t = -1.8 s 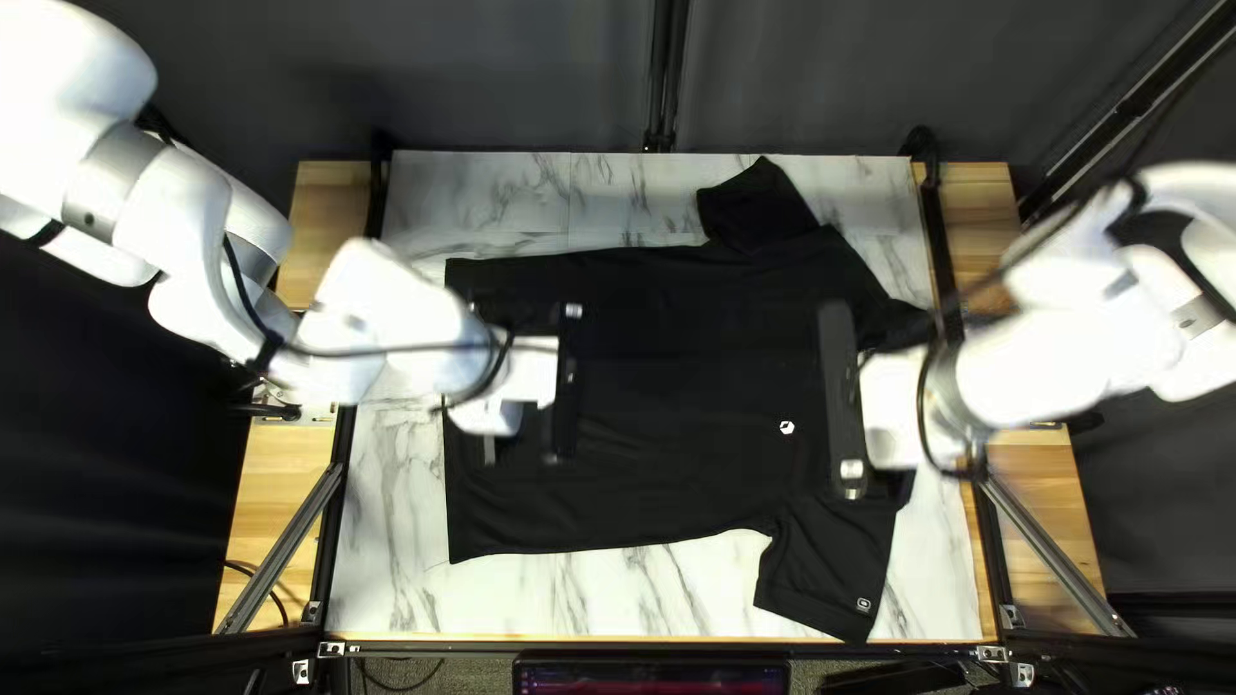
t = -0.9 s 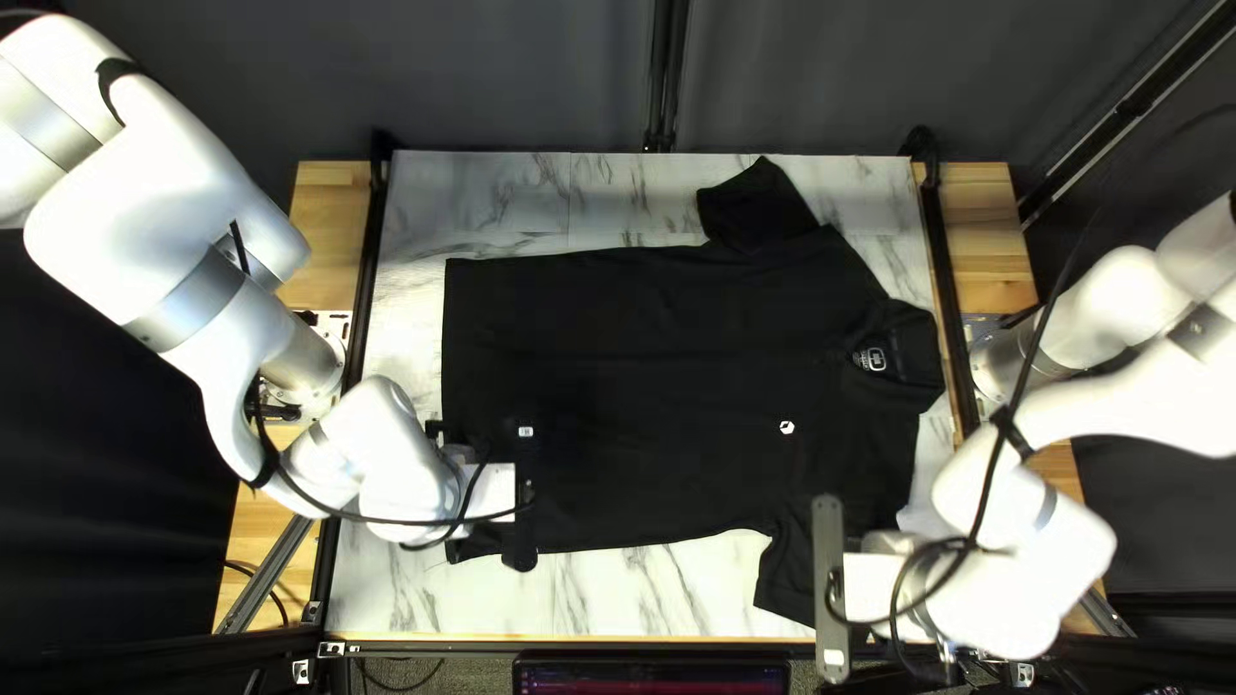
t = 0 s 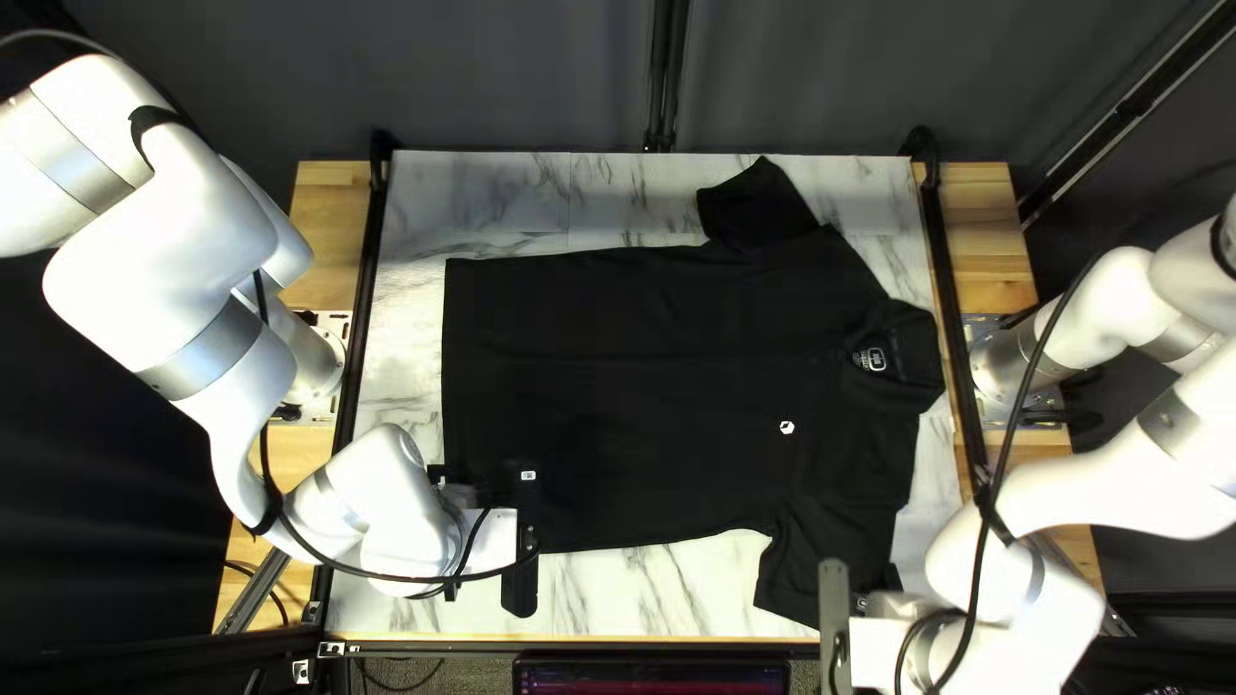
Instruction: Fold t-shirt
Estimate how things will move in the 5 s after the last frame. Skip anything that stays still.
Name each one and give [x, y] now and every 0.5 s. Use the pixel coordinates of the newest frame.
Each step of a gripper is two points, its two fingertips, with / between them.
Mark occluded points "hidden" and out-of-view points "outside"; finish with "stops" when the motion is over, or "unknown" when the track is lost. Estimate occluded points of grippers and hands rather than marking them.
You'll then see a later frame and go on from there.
left gripper: [477, 562]/[479, 504] [477, 557]/[479, 499] [479, 554]/[481, 496] [481, 552]/[483, 494] [479, 553]/[480, 495] [472, 559]/[474, 502] [467, 567]/[469, 514] [465, 559]/[466, 531] [465, 549]/[465, 540] [466, 543]/[466, 535] [467, 511]/[467, 504]
right gripper: [857, 633]/[857, 575] [851, 641]/[851, 590] [848, 630]/[848, 602] [846, 619]/[846, 608] [846, 605]/[846, 597] [846, 587]/[846, 579] [845, 584]/[845, 576] [845, 586]/[845, 579] [846, 590]/[846, 582] [848, 587]/[848, 580] [867, 556]/[867, 549]

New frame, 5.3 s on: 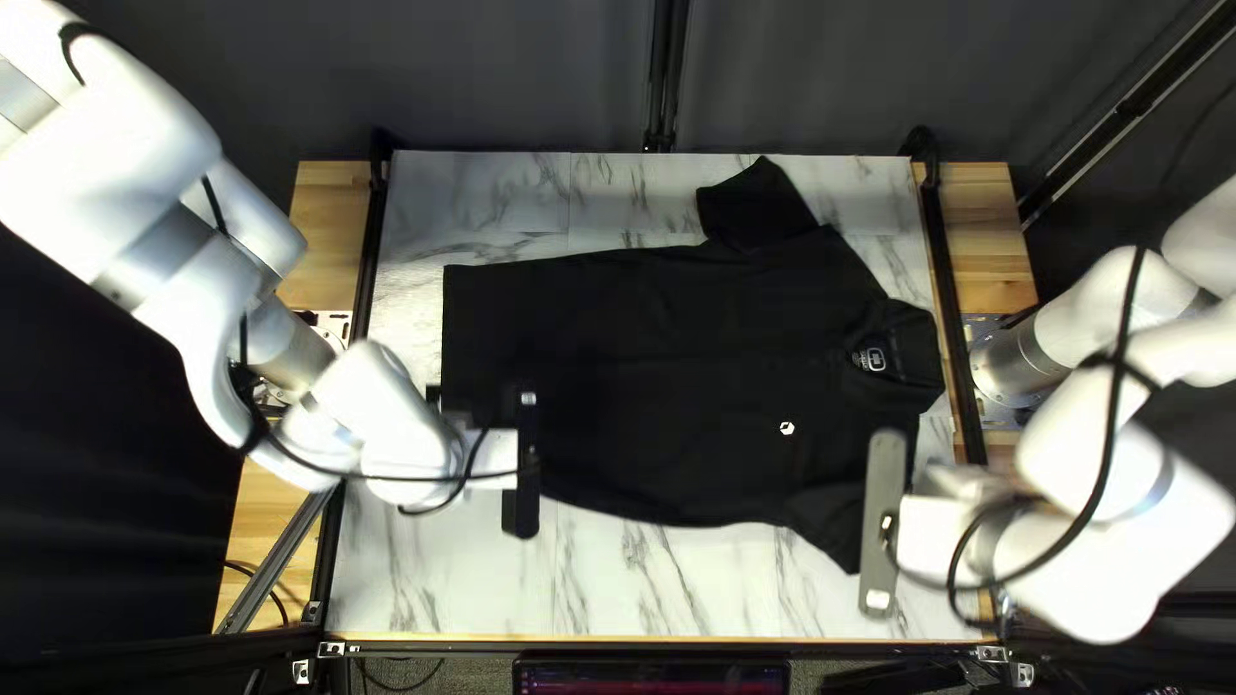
black polo t-shirt: [699, 382] [701, 348] [702, 326] [705, 314] [706, 305] [704, 299] [702, 294] stops
left gripper: [465, 473]/[465, 465] [462, 399]/[462, 391] [453, 347]/[453, 339] [449, 315]/[449, 307] [449, 293]/[449, 285] [451, 286]/[451, 279] [454, 278]/[454, 271] [461, 269]/[461, 261] [464, 272]/[464, 264] [465, 303]/[465, 296] [465, 337]/[465, 329]
right gripper: [890, 519]/[890, 512] [898, 415]/[898, 407] [899, 343]/[899, 335] [893, 282]/[893, 275] [885, 233]/[885, 225] [873, 207]/[873, 199] [856, 183]/[856, 176] [832, 168]/[832, 160] [826, 164]/[826, 156] [825, 171]/[825, 163] [826, 186]/[826, 178]

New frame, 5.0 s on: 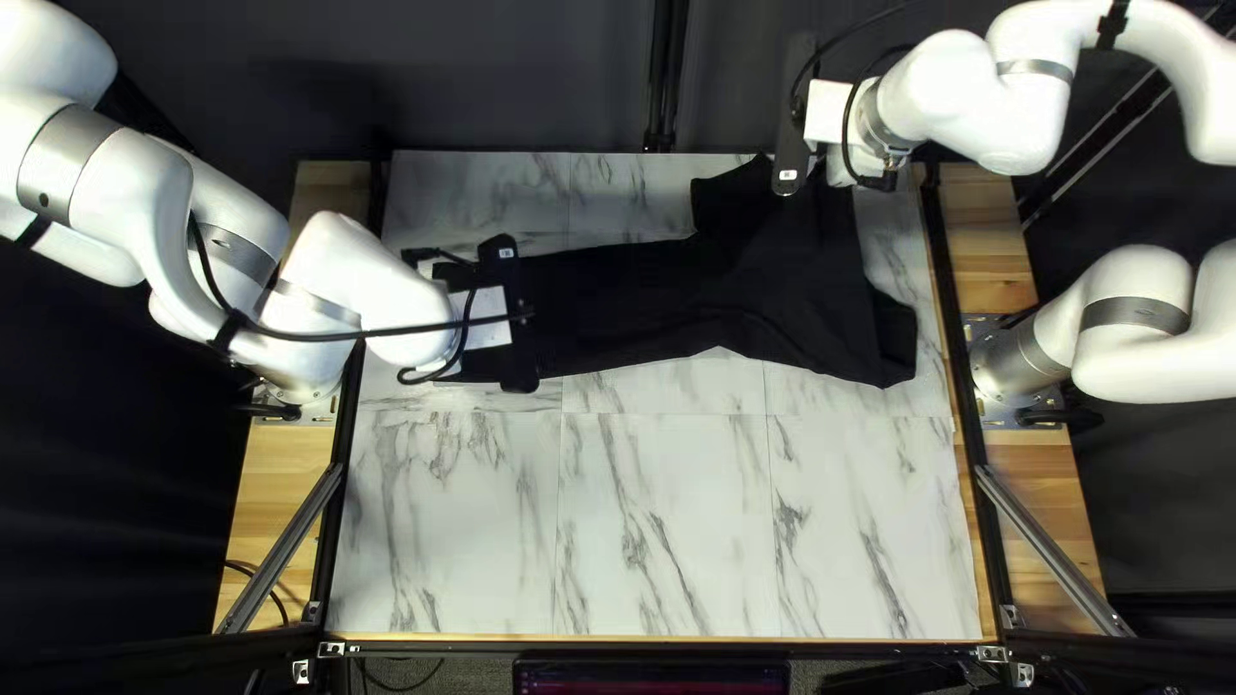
left gripper: [465, 340]/[465, 332] [461, 355]/[460, 348] [457, 371]/[455, 363] [454, 391]/[452, 384] [450, 395]/[448, 387] [447, 354]/[445, 346] [451, 311]/[450, 303] [459, 297]/[457, 289] [462, 295]/[460, 288] [464, 302]/[458, 282] [468, 310]/[456, 275]
right gripper: [827, 187]/[827, 180] [826, 188]/[826, 180] [825, 189]/[825, 181] [823, 192]/[823, 184] [820, 194]/[820, 187] [816, 190]/[816, 182] [815, 179]/[815, 172] [810, 174]/[810, 167] [805, 175]/[805, 167] [803, 173]/[803, 165] [801, 165]/[801, 157]

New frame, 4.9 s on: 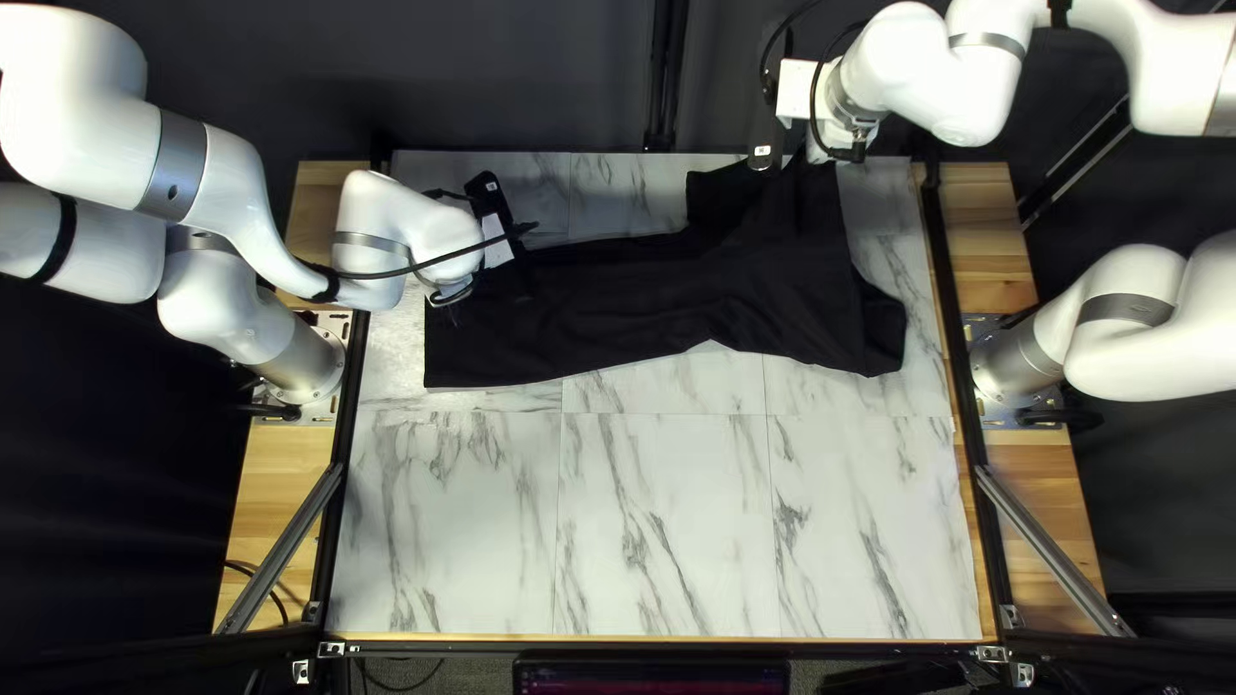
left gripper: [467, 309]/[456, 276] [469, 316]/[454, 273] [468, 322]/[453, 274] [468, 329]/[452, 281] [477, 346]/[464, 295] [483, 360]/[471, 309] [485, 330]/[473, 280] [490, 323]/[481, 273] [486, 322]/[479, 272] [486, 337]/[481, 285] [485, 351]/[483, 299]
right gripper: [803, 170]/[803, 162] [793, 150]/[793, 142] [780, 143]/[781, 133] [768, 168]/[774, 121] [811, 216]/[817, 164] [817, 300]/[821, 244] [815, 273]/[820, 220] [795, 265]/[800, 213] [795, 266]/[800, 215] [784, 259]/[784, 209] [772, 251]/[769, 203]

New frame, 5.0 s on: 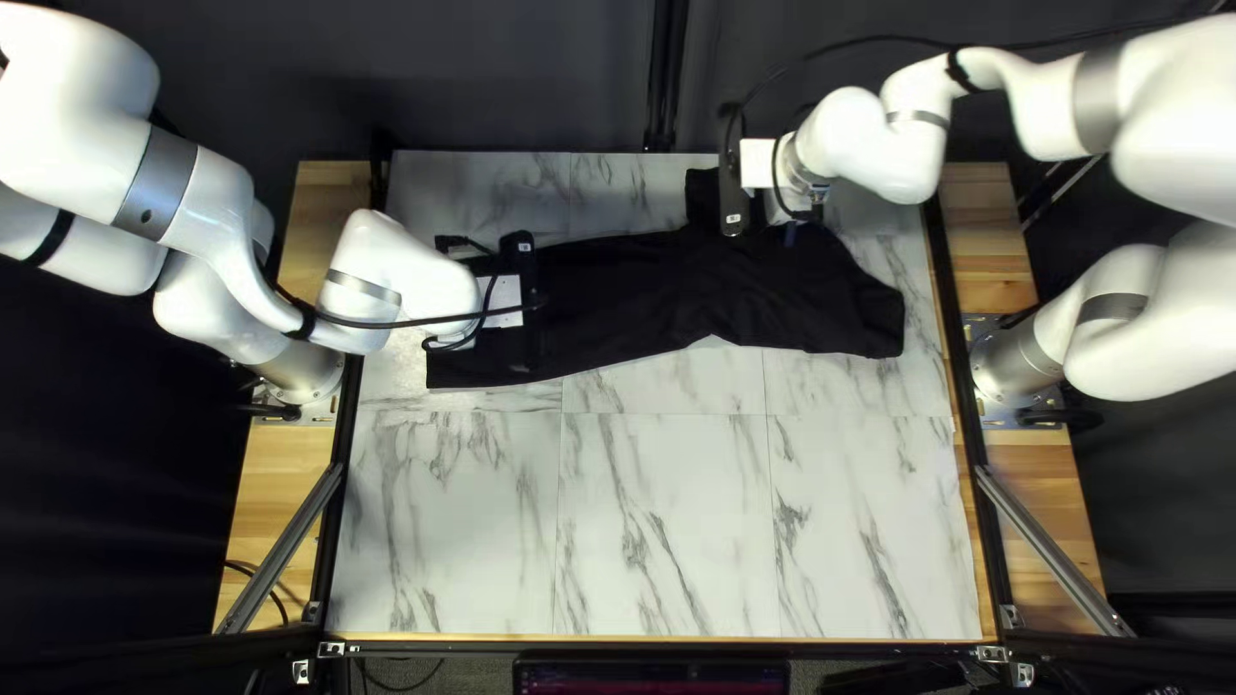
black polo t-shirt: [680, 284] [680, 284] [680, 284] [682, 289] [677, 315] [673, 356] [675, 358] [678, 361] [680, 362] [682, 355] [683, 348]
left gripper: [485, 351]/[483, 299] [481, 353]/[479, 301] [481, 335]/[479, 323] [475, 347]/[475, 339] [464, 433]/[464, 425] [466, 480]/[466, 472] [468, 455]/[468, 447] [470, 430]/[470, 422] [472, 407]/[472, 399] [474, 390]/[474, 383] [477, 374]/[477, 366]
right gripper: [772, 251]/[769, 203] [771, 258]/[761, 216] [767, 243]/[765, 232] [793, 288]/[791, 280] [811, 440]/[811, 432] [807, 534]/[807, 526] [794, 493]/[793, 485] [781, 452]/[780, 444] [773, 412]/[772, 404] [792, 382]/[790, 374] [810, 352]/[808, 344]

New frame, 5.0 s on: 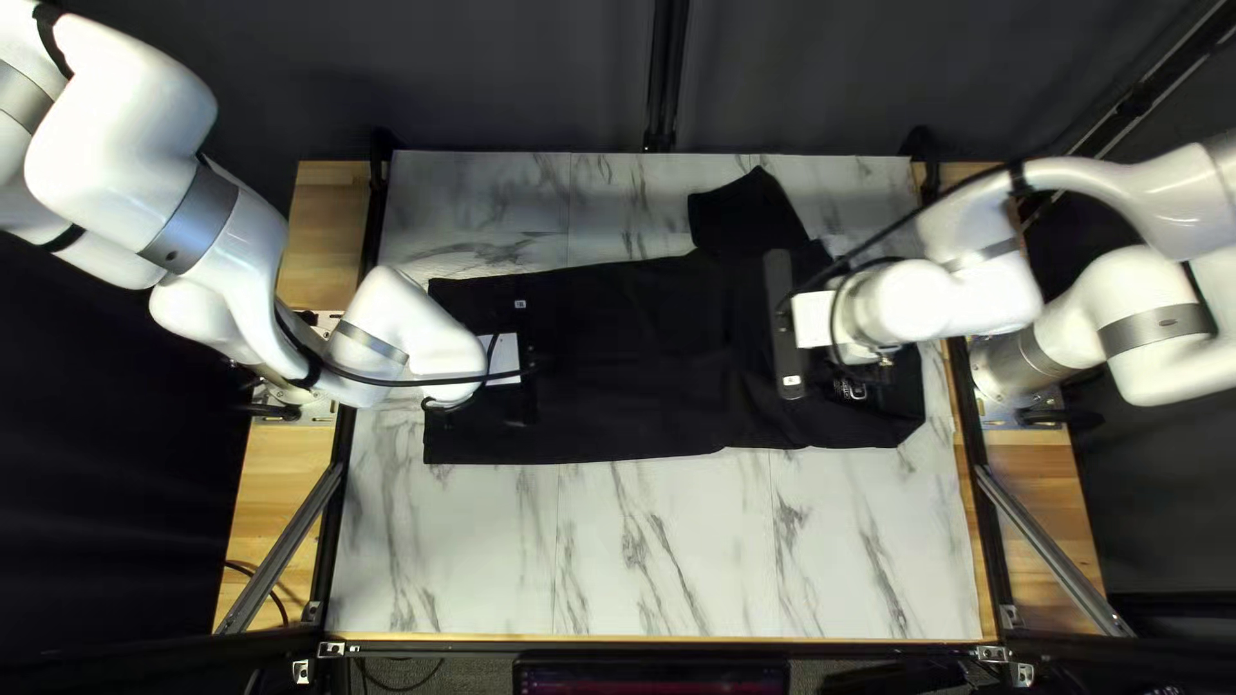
left gripper: [477, 373]/[477, 365] [490, 386]/[490, 367] [485, 400]/[483, 353] stops
right gripper: [811, 349]/[809, 342] [813, 370]/[818, 347] [802, 376]/[817, 333] [805, 375]/[821, 330] [805, 388]/[821, 343] [804, 390]/[816, 355] [807, 366]/[810, 357] [809, 343]/[814, 327] [811, 371]/[823, 329] [838, 419]/[849, 368] [836, 380]/[848, 328]

